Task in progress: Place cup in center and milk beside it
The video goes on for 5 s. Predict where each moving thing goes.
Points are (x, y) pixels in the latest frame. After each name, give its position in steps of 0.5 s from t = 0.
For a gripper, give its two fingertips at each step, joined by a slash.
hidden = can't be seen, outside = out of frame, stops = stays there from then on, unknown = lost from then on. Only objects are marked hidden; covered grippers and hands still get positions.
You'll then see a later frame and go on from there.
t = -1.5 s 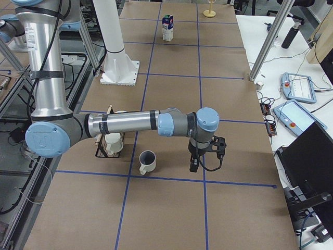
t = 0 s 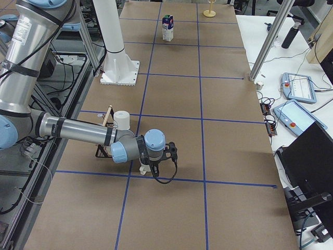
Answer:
white mug with dark interior: (147, 162) (148, 162) (156, 151) (177, 127) (194, 101) (203, 78) (202, 73) (200, 74) stops
right gripper: (155, 175)/(153, 170) (156, 172)/(154, 168) (163, 162)/(162, 159) (186, 137)/(185, 134) (202, 107)/(201, 105) (208, 81)/(208, 78) (205, 74)/(205, 72) (204, 74)/(204, 72) (205, 74)/(205, 71) (207, 79)/(208, 77) (210, 87)/(211, 85)

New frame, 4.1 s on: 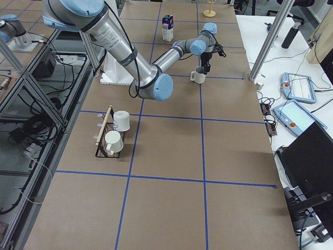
blue and white milk carton: (168, 28) (168, 28) (168, 28) (168, 28) (168, 28) (168, 28) (168, 28) (171, 30) (180, 35) (189, 41) (194, 49)
right gripper: (206, 74)/(206, 71) (208, 81)/(209, 79) (210, 89)/(212, 87) (212, 94)/(214, 92) (212, 95)/(213, 93) (211, 96)/(213, 94) (211, 96)/(212, 94) (210, 96)/(212, 94) (209, 97)/(211, 95) stops
left gripper: outside outside outside (166, 14)/(171, 13) (166, 16)/(170, 15) (166, 19)/(169, 17) (165, 20)/(169, 18) (169, 22)/(172, 20) (179, 27)/(181, 25) (189, 33)/(191, 30) (194, 41)/(196, 38)

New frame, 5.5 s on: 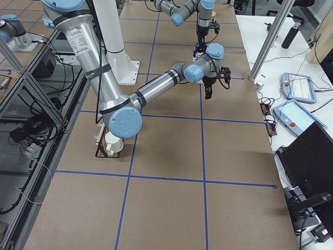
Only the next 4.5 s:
right gripper: (207, 99)/(209, 97) (207, 101)/(209, 99) (207, 102)/(209, 100) (207, 112)/(209, 109) (205, 129)/(207, 126) (202, 147)/(203, 145) (199, 165)/(200, 163) (196, 178)/(197, 176) (194, 183)/(195, 180) (193, 185)/(194, 183)
left gripper: (199, 49)/(200, 46) (198, 43)/(199, 41) (197, 38)/(198, 36) (197, 28)/(197, 26) (197, 19)/(197, 17) outside outside outside outside outside

